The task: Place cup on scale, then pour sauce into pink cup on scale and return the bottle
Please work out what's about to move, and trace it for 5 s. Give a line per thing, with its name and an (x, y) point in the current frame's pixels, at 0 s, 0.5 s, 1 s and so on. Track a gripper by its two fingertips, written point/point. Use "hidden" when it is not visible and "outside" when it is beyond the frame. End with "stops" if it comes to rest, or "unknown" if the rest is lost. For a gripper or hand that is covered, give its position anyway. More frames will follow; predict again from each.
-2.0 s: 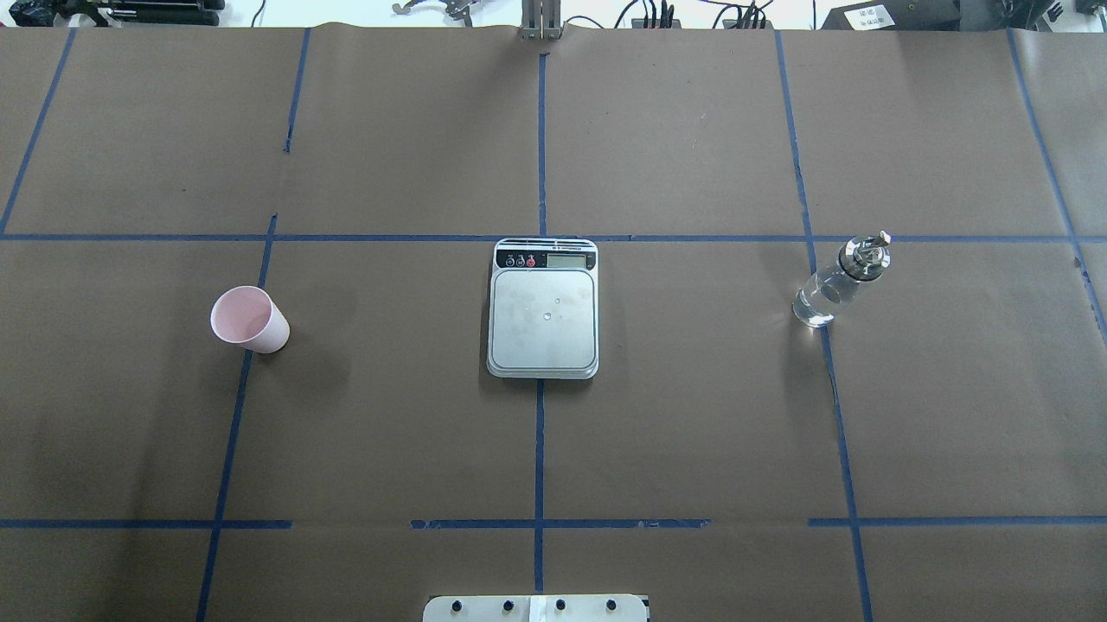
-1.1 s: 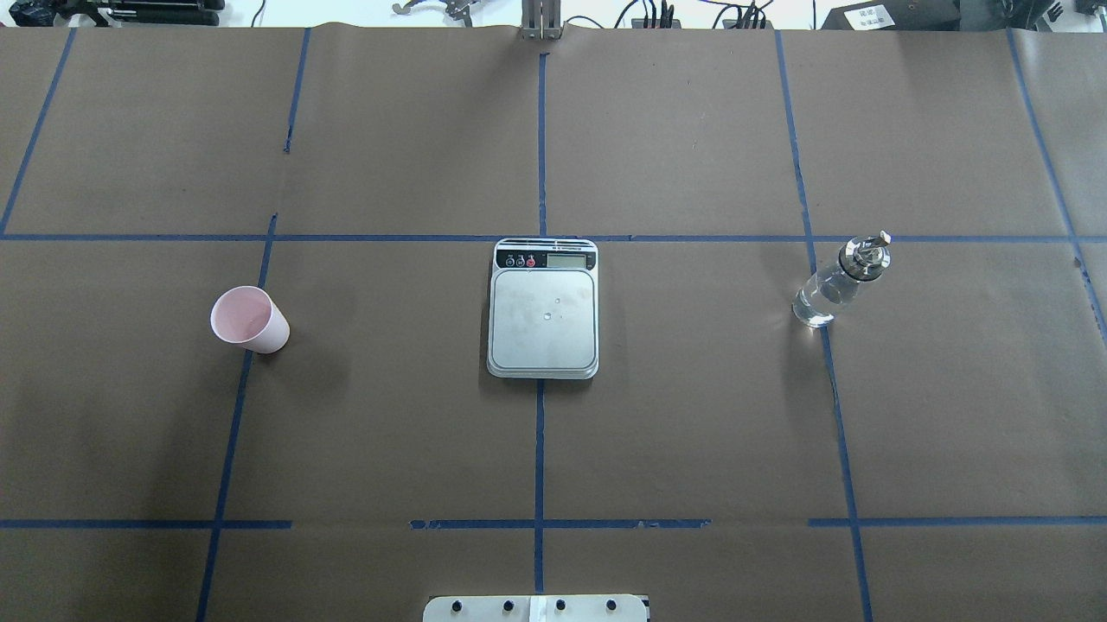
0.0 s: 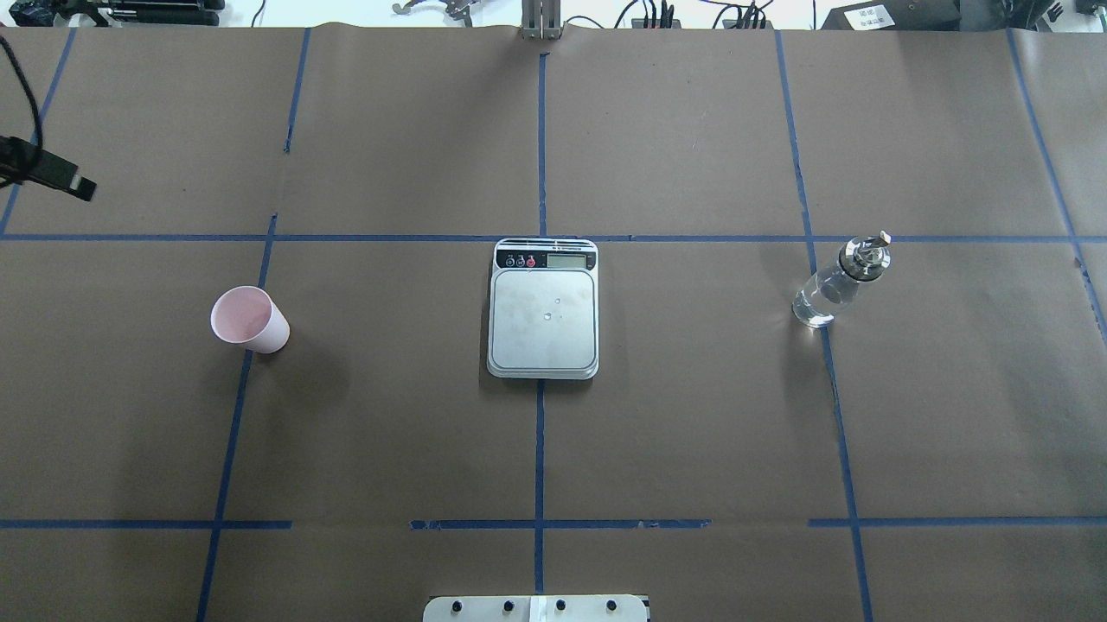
robot's left gripper: (20, 172)/(82, 190) (134, 247)/(204, 241) (153, 276)/(224, 269) (164, 298)/(233, 292) (170, 305)/(238, 300) (173, 312)/(241, 308) (181, 319)/(248, 315) (196, 321)/(262, 318) (205, 322)/(260, 319) (233, 322)/(237, 322) (231, 320)/(234, 320)

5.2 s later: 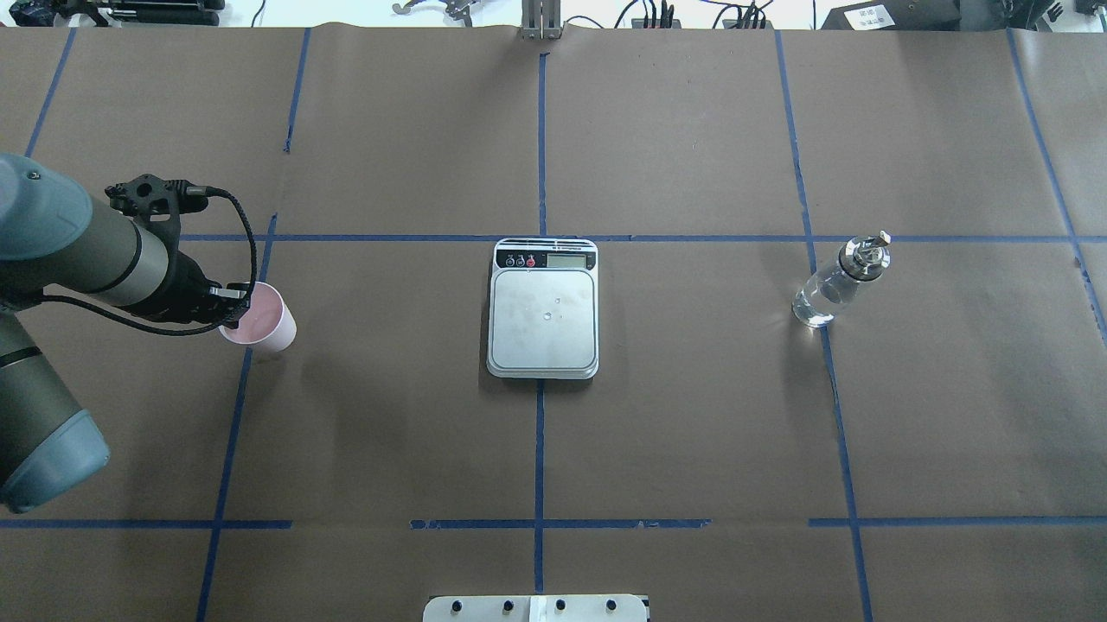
pink cup: (259, 316) (323, 279) (407, 256) (487, 274) (545, 289) (544, 298) (543, 305) stops
robot's left gripper: (237, 315)/(240, 315) (295, 282)/(298, 282) (376, 265)/(379, 264) (480, 285)/(482, 285) (517, 300)/(519, 299) (517, 307)/(520, 307) (514, 312)/(517, 312) (506, 316)/(523, 310) (484, 318)/(543, 297) (406, 317)/(483, 300) (270, 256)/(353, 255)
robot's right gripper: outside outside outside outside outside outside outside outside outside outside (1101, 180)/outside

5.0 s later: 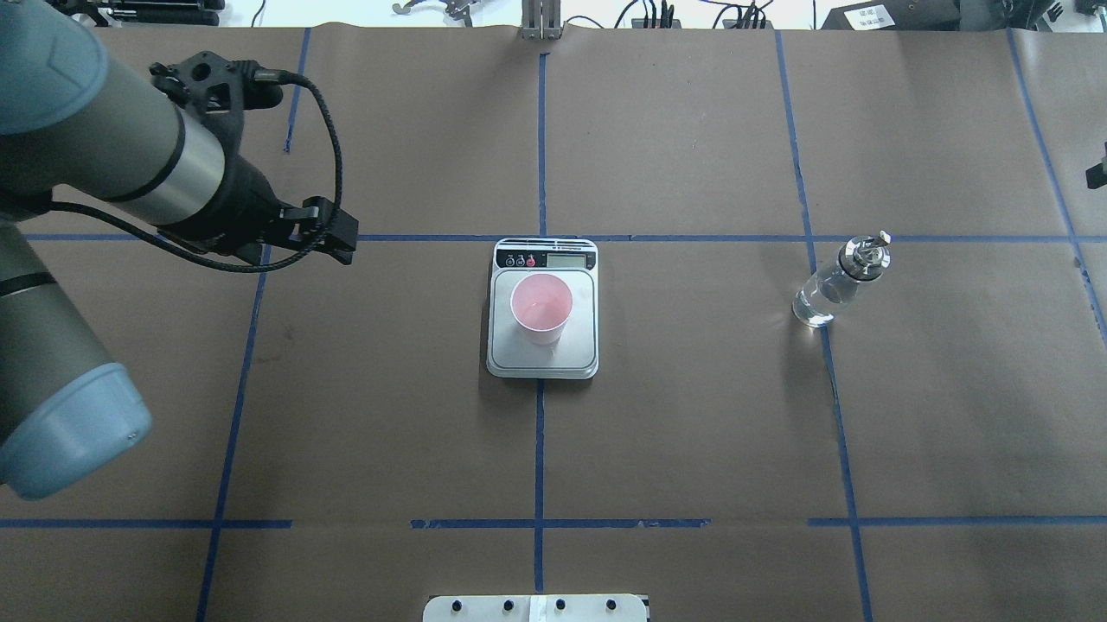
robot's left gripper: (263, 254)/(346, 254) (189, 226)/(273, 232) (179, 218)/(264, 224) (179, 218)/(264, 224) (179, 220)/(264, 226) (174, 227)/(259, 232) stops
robot's right gripper: (1096, 181)/outside (1012, 231)/(1094, 246) (981, 308)/(1071, 325) (947, 319)/(1041, 334) (890, 324)/(983, 334) (866, 316)/(957, 324) (860, 319)/(943, 327) (855, 333)/(931, 337) (825, 339)/(896, 343) (835, 321)/(905, 327) (832, 307)/(902, 314)

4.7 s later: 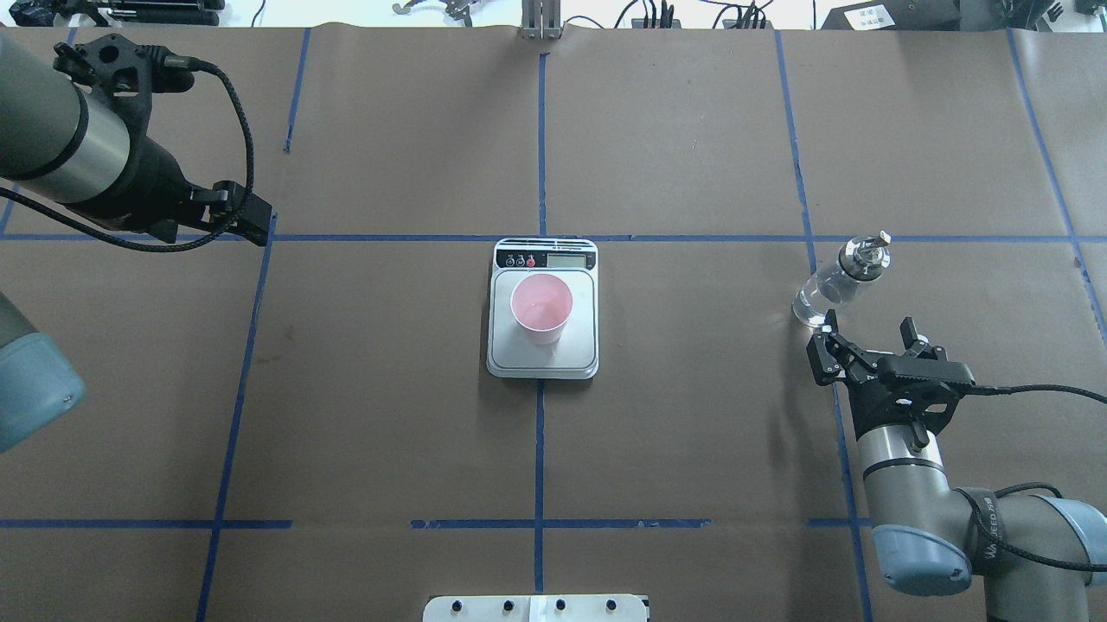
clear glass bottle with metal spout: (839, 283) (839, 283) (839, 283) (839, 283) (839, 283) (839, 283) (839, 283) (839, 277) (831, 262) (804, 229) (793, 213)
robot's right gripper: (832, 313)/(902, 320) (829, 303)/(899, 311) (813, 297)/(881, 306) (816, 287)/(884, 296) (803, 277)/(870, 287) (804, 268)/(870, 277) (802, 264)/(868, 274) (803, 257)/(861, 266) (800, 241)/(846, 248) (768, 219)/(816, 221) (750, 206)/(803, 198)

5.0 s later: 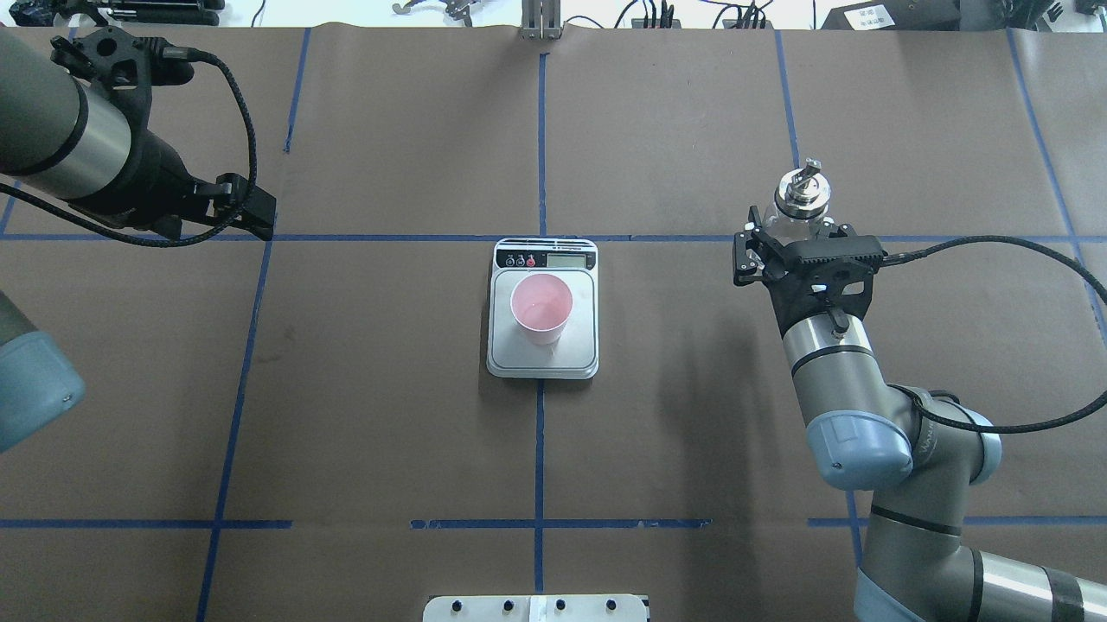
clear glass bottle with metal spout: (792, 213) (777, 200) (771, 205) (764, 210) (748, 218) (710, 229) (709, 239) (700, 247) stops
robot's left gripper: (183, 229)/(267, 230) (182, 228)/(266, 230) (176, 224)/(261, 228) (96, 172)/(183, 189) outside/(50, 142) outside outside stops
robot's right gripper: (749, 205)/(802, 198) (735, 202)/(789, 186) (743, 199)/(797, 177) (737, 210)/(788, 184) (728, 218)/(777, 191) (690, 224)/(735, 195) (692, 232)/(728, 201) (696, 239)/(722, 206) (678, 238)/(699, 207) (687, 232)/(704, 205) (693, 227)/(705, 202)

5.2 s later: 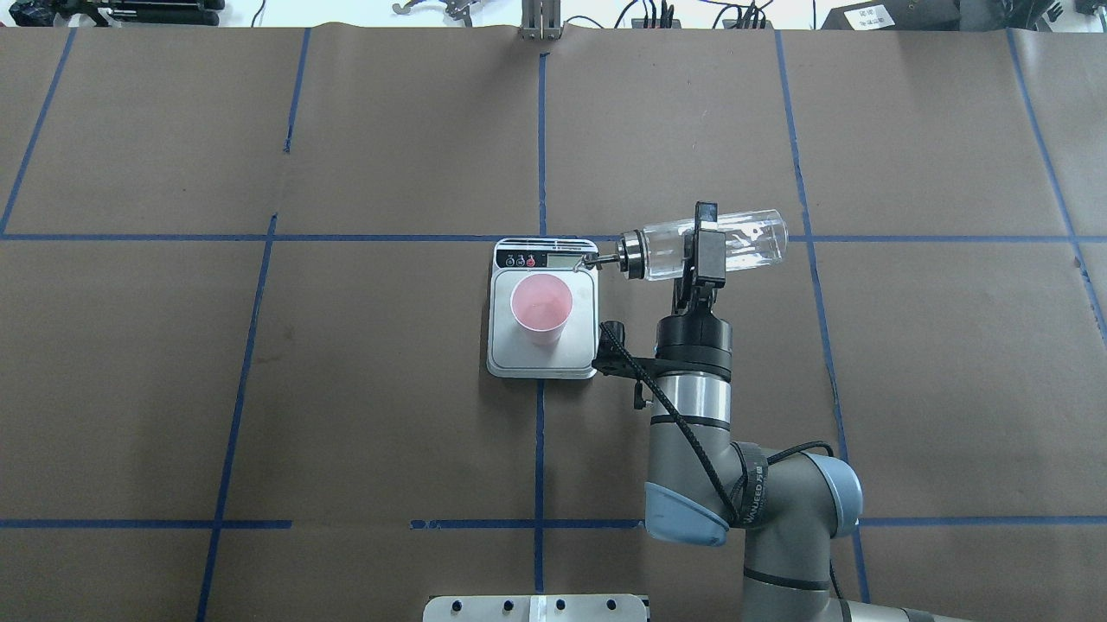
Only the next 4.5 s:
clear glass bottle with metal spout: (695, 245) (691, 247) (685, 245) (680, 244) (673, 244) (662, 242) (670, 227) (713, 204) (775, 194) (823, 194)
robot's right gripper: (693, 228)/(705, 204) (690, 230)/(700, 206) (685, 227)/(695, 203) (676, 225)/(690, 200) (666, 227)/(688, 201) (650, 228)/(682, 202) (651, 208)/(698, 186) (698, 187)/(753, 173) (759, 176)/(816, 170) (799, 187)/(853, 190)

